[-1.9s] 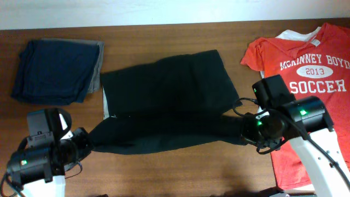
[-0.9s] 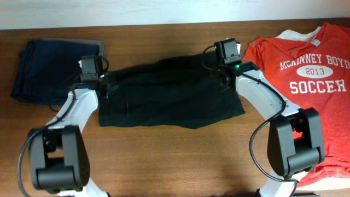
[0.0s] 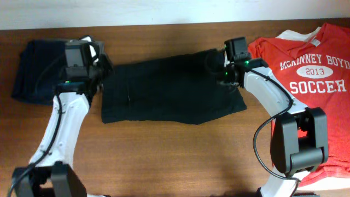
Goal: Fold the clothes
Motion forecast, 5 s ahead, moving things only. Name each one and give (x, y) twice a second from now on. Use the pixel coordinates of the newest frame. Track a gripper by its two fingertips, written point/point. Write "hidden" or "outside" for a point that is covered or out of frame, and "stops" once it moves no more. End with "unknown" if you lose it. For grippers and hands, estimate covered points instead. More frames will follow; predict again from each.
dark green shorts: (175, 90) (175, 90) (176, 91) (187, 97) stops
robot's left gripper: (106, 62)/(106, 62) (114, 110)/(115, 109) (113, 111)/(116, 110) (123, 84)/(124, 84) (137, 73)/(137, 73) (129, 58)/(129, 58) (144, 116)/(144, 116) (136, 89)/(136, 89) (148, 73)/(148, 73) (113, 98)/(129, 96) (118, 99)/(132, 97)
robot's right gripper: (222, 75)/(226, 76) (241, 98)/(251, 101) (248, 117)/(248, 117) (257, 100)/(262, 102) (232, 71)/(236, 72) (221, 69)/(237, 70) (187, 128)/(188, 128) (182, 119)/(184, 119) (208, 109)/(216, 109) (206, 111)/(221, 113) (206, 112)/(221, 114)

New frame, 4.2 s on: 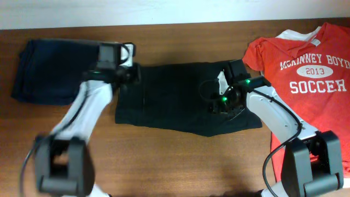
dark green shorts: (189, 97) (189, 97) (188, 96) (180, 94) (179, 93) (177, 93) (175, 92) (176, 92) (185, 90) (198, 90) (202, 94)
robot's left gripper: (137, 71)/(141, 71) (115, 94)/(130, 92) (125, 98)/(129, 97) (122, 81)/(123, 81) (122, 79)/(123, 79) (125, 75)/(125, 75) (125, 75)/(125, 75) (125, 76)/(125, 76) (155, 62)/(155, 62) (183, 68)/(183, 68) (201, 75)/(203, 75)
robot's right gripper: (209, 110)/(217, 111) (206, 112)/(221, 113) (206, 112)/(221, 114) (201, 100)/(201, 101) (171, 117)/(172, 117) (169, 97)/(169, 97) (176, 63)/(176, 63) (187, 59)/(187, 59) (238, 113)/(238, 113) (236, 117)/(236, 118) (235, 118)/(235, 118)

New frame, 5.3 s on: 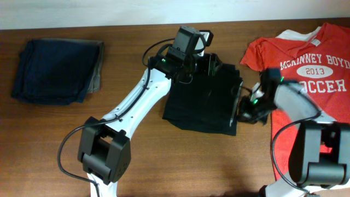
dark green shorts: (203, 96) (203, 97) (204, 99) (203, 100) (200, 97) (180, 88) (170, 88) (168, 83) (163, 72) (136, 53) (82, 44)
robot's left gripper: (208, 62)/(221, 64) (214, 97)/(214, 97) (225, 120)/(225, 120) (207, 96)/(207, 96) (205, 127)/(205, 127) (131, 94)/(133, 93) (136, 104)/(154, 99) (141, 116)/(158, 109) (153, 107)/(153, 107) (110, 59)/(110, 59) (54, 44)/(54, 44)
robot's right gripper: (237, 118)/(239, 119) (245, 85)/(245, 85) (231, 84)/(231, 85) (232, 63)/(249, 69) (239, 71)/(260, 79) stops

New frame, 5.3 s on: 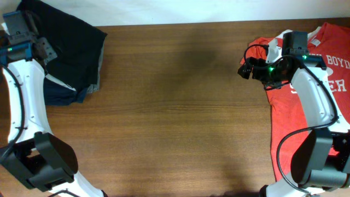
dark green shorts: (62, 46) (58, 54) (53, 62) (52, 63) stops
robot's left gripper: (35, 57)/(36, 56) (15, 74)/(18, 72) (30, 61)/(30, 61) (79, 76)/(79, 76) (9, 73)/(9, 73) (22, 92)/(22, 92) (89, 46)/(105, 40) (96, 49)/(124, 43) stops
robot's right gripper: (239, 72)/(260, 79) (239, 72)/(260, 79) (239, 72)/(260, 79) (239, 72)/(260, 79) (239, 72)/(260, 79) (239, 72)/(260, 79) (239, 72)/(260, 79) (239, 72)/(260, 79) (252, 58)/(277, 63) (271, 166)/(306, 143) (251, 124)/(284, 112)

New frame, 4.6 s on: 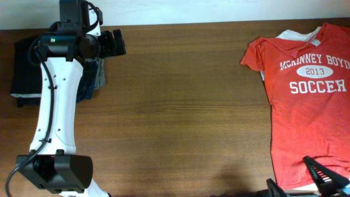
robot's left gripper: (96, 50)/(124, 43) (96, 50)/(124, 43) (96, 50)/(124, 43) (96, 50)/(124, 43) (96, 50)/(124, 43) (96, 50)/(124, 43) (40, 76)/(87, 77) (87, 127)/(119, 129) (99, 121)/(127, 123) (99, 124)/(129, 127) (100, 124)/(129, 127)
robot's right gripper: (269, 175)/(304, 154) (247, 119)/(278, 109) (246, 116)/(274, 112) (246, 119)/(274, 118) stops

